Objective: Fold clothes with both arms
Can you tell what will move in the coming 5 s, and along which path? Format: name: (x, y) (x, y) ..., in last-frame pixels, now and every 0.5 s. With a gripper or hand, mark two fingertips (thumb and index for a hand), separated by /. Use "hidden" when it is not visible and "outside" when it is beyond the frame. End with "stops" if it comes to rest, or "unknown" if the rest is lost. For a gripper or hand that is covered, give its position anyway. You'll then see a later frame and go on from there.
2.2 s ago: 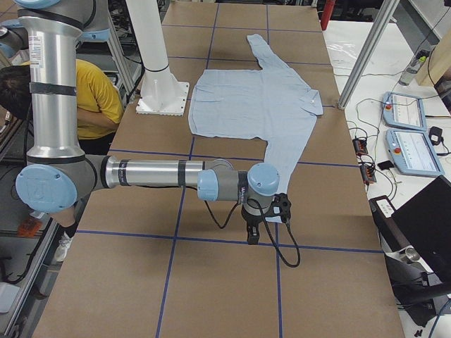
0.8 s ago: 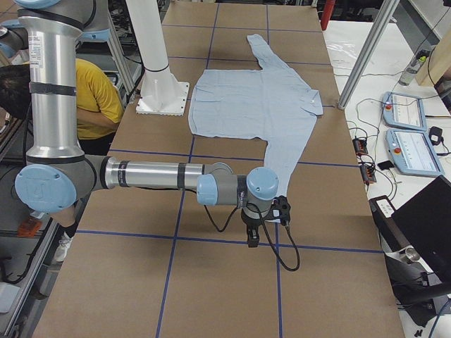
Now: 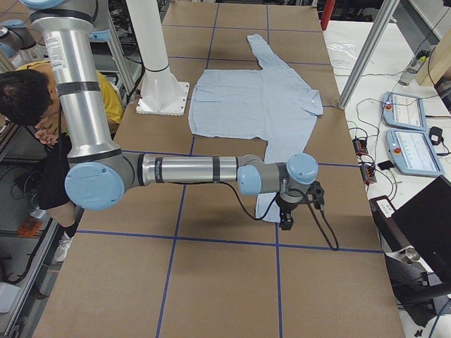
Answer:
light blue long-sleeved shirt: (259, 114) (259, 114) (259, 114) (259, 114) (259, 114) (259, 114) (259, 112) (259, 110) (259, 108) (258, 106) (257, 104)
hand on the left: (44, 134)/(40, 142) (59, 145)/(56, 152) (74, 156)/(72, 163) (89, 166)/(88, 173) (90, 168)/(89, 176) stops
hand on the right: (51, 131)/(47, 139) (50, 126)/(46, 133) (50, 120)/(45, 127) (49, 115)/(44, 121) (50, 117)/(45, 122) (51, 120)/(46, 125) (52, 120)/(47, 124) (53, 117)/(49, 122) (55, 115)/(51, 120) (55, 116)/(52, 122) (54, 120)/(51, 125)
robot's right gripper: (278, 202)/(282, 225) (287, 199)/(291, 219) (286, 200)/(287, 220) (282, 207)/(282, 225) (281, 211)/(280, 227) (280, 218)/(280, 221) (284, 205)/(284, 205) (284, 173)/(284, 173) (280, 134)/(280, 134) (282, 102)/(282, 102) (279, 86)/(278, 86)

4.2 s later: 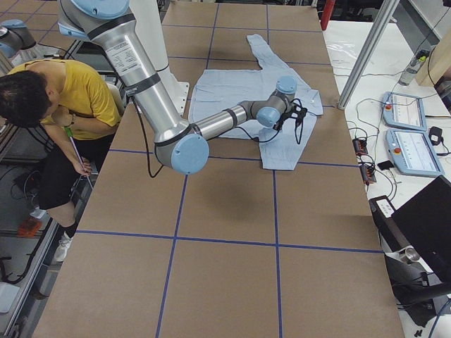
hand on the right: (56, 114)/(52, 120) (55, 118)/(52, 123) (54, 121)/(51, 126) (54, 124)/(51, 129) (54, 124)/(51, 129) (55, 126)/(52, 131) (55, 128)/(52, 133) (56, 130)/(53, 135) (51, 126)/(48, 131) (47, 122)/(43, 127) (50, 124)/(46, 130)
robot's left gripper: outside outside outside outside outside outside outside outside/(258, 2) (258, 8)/(257, 12) (256, 16)/(256, 20) (258, 24)/(258, 28)
robot's right gripper: (280, 121)/(280, 121) (282, 94)/(281, 94) (278, 84)/(278, 84) (279, 80)/(279, 80) (281, 79)/(281, 80) (285, 79)/(284, 79) (287, 75)/(284, 78) (290, 70)/(280, 80) (293, 80)/(283, 91) (294, 99)/(284, 112) (289, 108)/(280, 122)

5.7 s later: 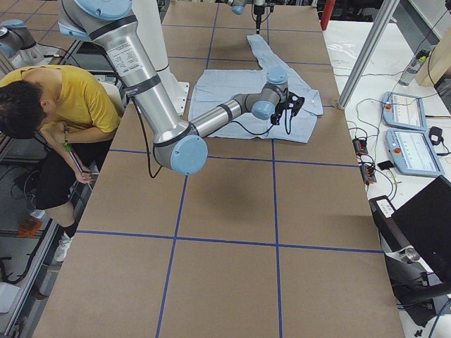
hand on the right: (54, 128)/(51, 134) (52, 125)/(49, 130) (51, 121)/(48, 126) (52, 118)/(48, 123) (53, 116)/(50, 121) (54, 116)/(51, 122) (54, 119)/(51, 125) (53, 120)/(50, 126) (51, 120)/(49, 127) (50, 121)/(47, 128) (47, 124)/(43, 130)
robot's left gripper: (258, 32)/(257, 35) (257, 34)/(256, 37) (256, 34)/(255, 37) (256, 35)/(255, 37) (255, 36)/(255, 36) (257, 37)/(257, 37) (265, 35)/(265, 35) (268, 56)/(268, 57) (277, 71)/(277, 71) (283, 77)/(283, 77) (279, 87)/(279, 87)
robot's right gripper: (287, 110)/(278, 124) (286, 112)/(277, 126) (285, 112)/(276, 126) (285, 112)/(276, 126) (285, 111)/(276, 125) (286, 111)/(277, 125) (284, 117)/(275, 131) (283, 129)/(275, 144) (283, 139)/(275, 154) (282, 142)/(274, 157) (280, 145)/(272, 160)

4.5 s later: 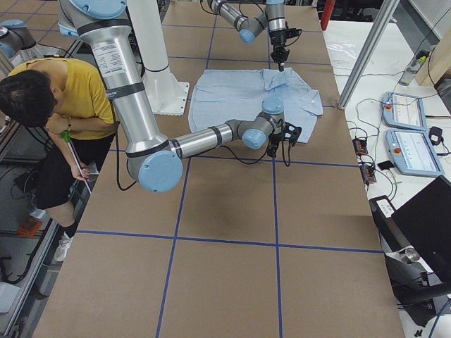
hand on the right: (50, 120)/(47, 127) (48, 124)/(44, 130) (45, 127)/(40, 133) (45, 128)/(39, 134) (46, 127)/(42, 133) (48, 127)/(45, 132) (50, 126)/(48, 132) (53, 125)/(50, 132) stops
robot's left gripper: (283, 76)/(283, 76) (279, 87)/(279, 87) (267, 83)/(272, 82) (253, 65)/(259, 61) (249, 61)/(255, 57) (247, 60)/(253, 56) (246, 61)/(252, 58) (246, 63)/(251, 59) (245, 63)/(251, 60) (240, 69)/(245, 68) (224, 77)/(230, 82)
robot's right gripper: (282, 142)/(274, 156) (280, 145)/(273, 160) (278, 141)/(270, 156) (257, 120)/(250, 134) (221, 120)/(213, 134) (205, 121)/(197, 133) (202, 125)/(193, 136) (201, 128)/(194, 137) (198, 134)/(198, 134) (200, 132)/(199, 132) (200, 130)/(200, 130)

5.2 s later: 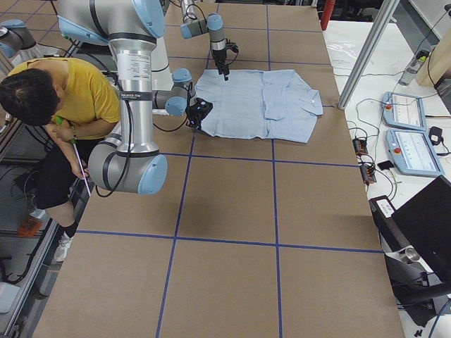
light blue long-sleeved shirt: (255, 106) (255, 106) (255, 106) (255, 106) (255, 106) (255, 106) (256, 105) (259, 104) (263, 102) (267, 101) (273, 103)
hand on the left: (87, 173)/(85, 179) (87, 174)/(86, 181) (88, 175)/(87, 183) (88, 176)/(87, 184) (89, 176)/(88, 184) (90, 177)/(90, 185) (88, 175)/(88, 183) (71, 157)/(69, 164) (55, 140)/(50, 145) (44, 128)/(37, 132) (43, 129)/(37, 132)
hand on the right: (56, 123)/(52, 130) (55, 124)/(52, 131) (55, 125)/(52, 132) (55, 126)/(51, 134) (56, 126)/(53, 135) (61, 127)/(57, 137) (63, 130)/(61, 140) (62, 131)/(62, 142) (62, 133)/(63, 145) (62, 135)/(64, 148) (62, 139)/(65, 153)
robot's left gripper: (220, 75)/(225, 81) (212, 66)/(216, 73) (210, 66)/(213, 72) (209, 68)/(211, 73) (207, 70)/(209, 74) (206, 72)/(207, 73) (204, 71)/(204, 71) (202, 62)/(202, 62) (213, 52)/(213, 52) (235, 45)/(235, 45) (255, 46)/(255, 46)
robot's right gripper: (200, 129)/(200, 129) (200, 128)/(200, 128) (200, 128)/(200, 128) (200, 127)/(200, 127) (200, 127)/(200, 127) (200, 126)/(200, 127) (201, 126)/(201, 126) (203, 116)/(203, 116) (214, 105)/(214, 105) (231, 102)/(231, 102) (250, 105)/(250, 105)

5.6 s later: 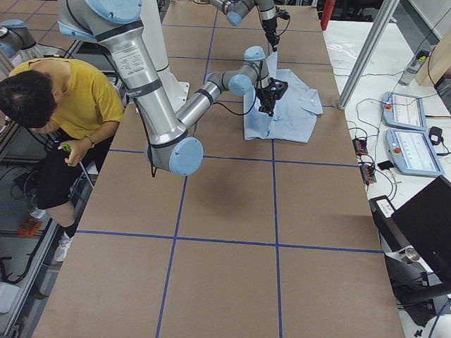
hand on the left: (42, 129)/(36, 132) (40, 129)/(34, 132) (38, 129)/(31, 132) (36, 129)/(29, 132) (65, 154)/(64, 160) (81, 167)/(82, 174) stops
robot's left gripper: (274, 52)/(274, 52) (281, 58)/(281, 58) (286, 64)/(286, 64) (289, 64)/(289, 64) (290, 66)/(290, 66) (290, 66)/(290, 66) (289, 66)/(289, 66) (289, 66)/(289, 66) (293, 59)/(294, 59) (292, 52)/(293, 53) (288, 54)/(289, 55)
robot's right gripper: (271, 116)/(271, 116) (282, 123)/(282, 123) (293, 130)/(293, 130) (300, 134)/(300, 134) (301, 134)/(301, 134) (302, 134)/(302, 134) (300, 135)/(300, 135) (300, 135)/(298, 138) (307, 125)/(300, 135) (288, 123)/(279, 136) (267, 123)/(256, 135)

